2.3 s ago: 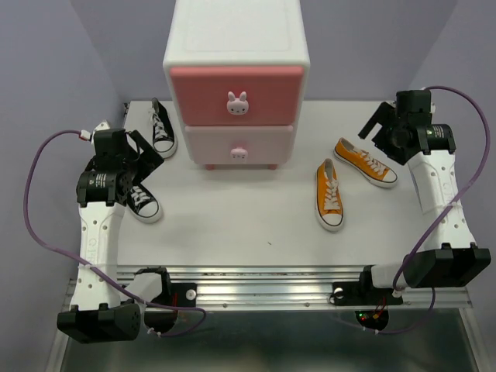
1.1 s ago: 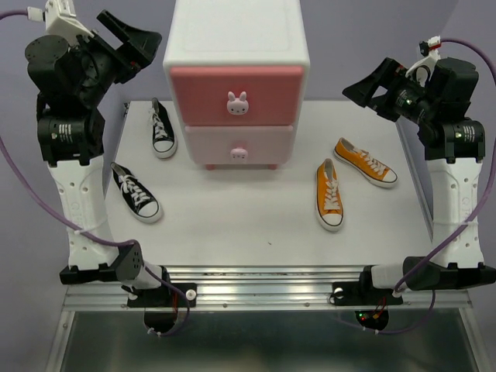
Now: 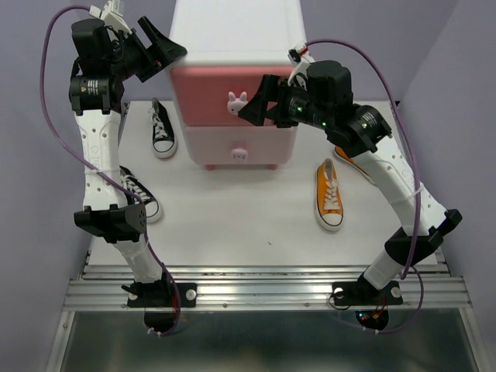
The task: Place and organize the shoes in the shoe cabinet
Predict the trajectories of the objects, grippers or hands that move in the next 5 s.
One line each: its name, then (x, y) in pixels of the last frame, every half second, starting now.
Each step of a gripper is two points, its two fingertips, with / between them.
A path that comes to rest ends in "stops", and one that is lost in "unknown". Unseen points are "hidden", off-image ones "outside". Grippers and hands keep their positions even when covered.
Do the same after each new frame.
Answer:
dark pink drawer with bunny knob: (237, 95) (237, 95) (237, 95) (237, 95) (237, 95) (237, 100) (235, 112) (235, 125) (240, 133) (241, 138) (239, 141)
robot's right gripper: (239, 112)/(264, 113) (230, 98)/(259, 103) (224, 101)/(258, 104) (222, 101)/(255, 102) (229, 97)/(249, 98) (226, 110)/(246, 109) (220, 134)/(241, 132) (221, 167)/(242, 165) (231, 185)/(251, 183) (230, 205)/(250, 202) (230, 206)/(249, 203)

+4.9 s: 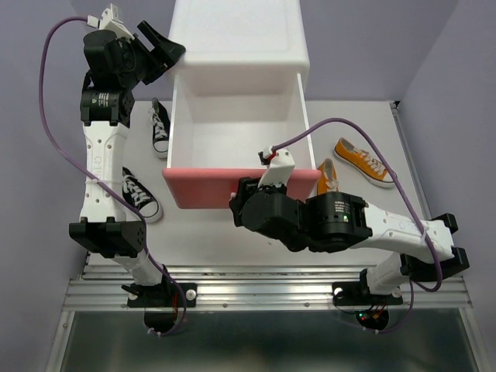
robot's left gripper: (164, 63)/(182, 49) (164, 63)/(182, 49) (164, 63)/(182, 49) (164, 63)/(182, 49) (165, 64)/(182, 49) (164, 64)/(181, 48) (161, 64)/(179, 46) (140, 58)/(159, 39) (111, 138)/(131, 116) (118, 164)/(138, 143) (118, 165)/(138, 143)
robot's right gripper: (230, 206)/(249, 203) (222, 217)/(256, 210) (202, 205)/(232, 186) (225, 92)/(265, 91) (311, 30)/(344, 47) (335, 93)/(364, 107) (327, 162)/(354, 171) (317, 174)/(342, 181) (317, 189)/(341, 196) (321, 183)/(340, 188) (329, 186)/(330, 186)

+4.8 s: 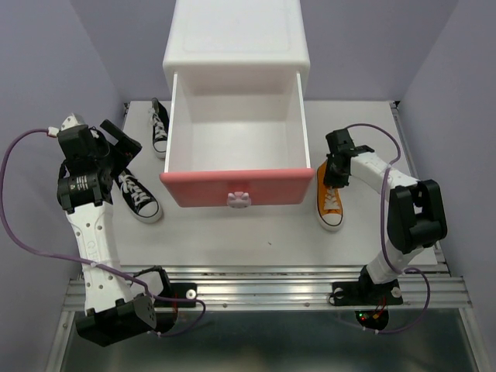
orange sneaker: (329, 195) (331, 172) (344, 81) (325, 16) (208, 56) (195, 109) (203, 130) (207, 129) (206, 130) stops
robot's left gripper: (118, 165)/(138, 143) (119, 165)/(139, 144) (124, 164)/(143, 143) (124, 163)/(143, 143) (126, 162)/(144, 141) (128, 165)/(146, 144) (129, 170)/(147, 149) (129, 171)/(147, 150) stops
robot's right gripper: (328, 186)/(332, 187) (334, 163)/(335, 163) (381, 43)/(382, 44) outside (221, 42)/(222, 43) (198, 100)/(200, 100) (207, 124)/(209, 124) (211, 122)/(212, 122) (207, 125)/(209, 125) (204, 129)/(205, 129) (207, 127)/(209, 127)

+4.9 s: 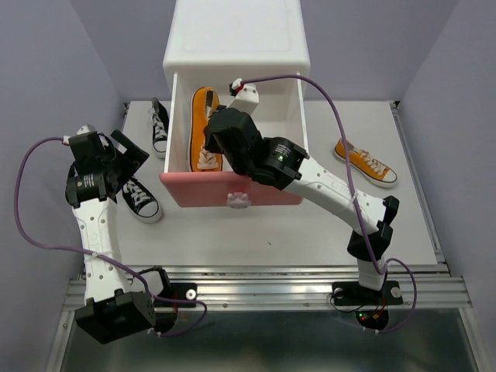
robot's left gripper: (128, 175)/(147, 154) (128, 176)/(147, 155) (129, 178)/(147, 157) (129, 179)/(148, 158) (130, 179)/(148, 158) (132, 181)/(151, 161) (133, 185)/(152, 165) (139, 201)/(158, 181) stops
robot's right gripper: (206, 128)/(208, 128) (206, 124)/(208, 124) (205, 118)/(212, 119) (190, 104)/(217, 108) (208, 61)/(244, 61) (345, 28)/(381, 44) (348, 102)/(374, 104) (351, 130)/(374, 129) (353, 150)/(377, 147) (354, 155)/(378, 152) (354, 156)/(364, 155)

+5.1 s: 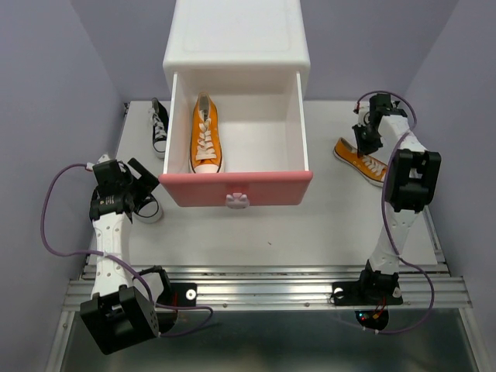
orange sneaker: (364, 163) (364, 152) (373, 99) (371, 15) (260, 16) (203, 93) (219, 125) (233, 130) (239, 127) (237, 130) (236, 132)
robot's left gripper: (139, 198)/(157, 180) (139, 199)/(157, 180) (136, 189)/(154, 170) (133, 182)/(152, 163) (133, 181)/(151, 161) (133, 181)/(151, 161) (134, 184)/(152, 164) (133, 184)/(151, 164) (133, 187)/(151, 168) (133, 190)/(151, 170) (133, 193)/(151, 173)
robot's right gripper: (357, 156)/(360, 156) (361, 151)/(362, 151) (378, 90)/(379, 90) outside outside (213, 83)/(213, 83) (221, 124)/(221, 124) (237, 120)/(238, 121) (243, 118)/(243, 118) (239, 123)/(239, 123) (237, 123)/(238, 124)

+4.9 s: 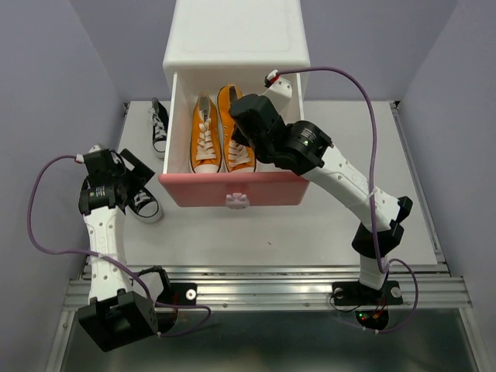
robot's left gripper: (133, 193)/(152, 173) (133, 195)/(152, 175) (133, 196)/(152, 176) (133, 196)/(152, 176) (134, 198)/(152, 178) (134, 198)/(152, 178) (134, 198)/(152, 178) (126, 174)/(145, 153) (120, 150)/(140, 130) (111, 92)/(131, 71) (134, 64)/(156, 46)
robot's right gripper: (238, 124)/(238, 124) (239, 123)/(240, 123) (237, 122)/(238, 122) (237, 121)/(237, 122) (239, 120)/(239, 120) (236, 120)/(237, 120) (222, 107)/(245, 115) (229, 82)/(262, 92) (232, 83)/(265, 92) (217, 96)/(248, 91) (167, 207)/(189, 173)

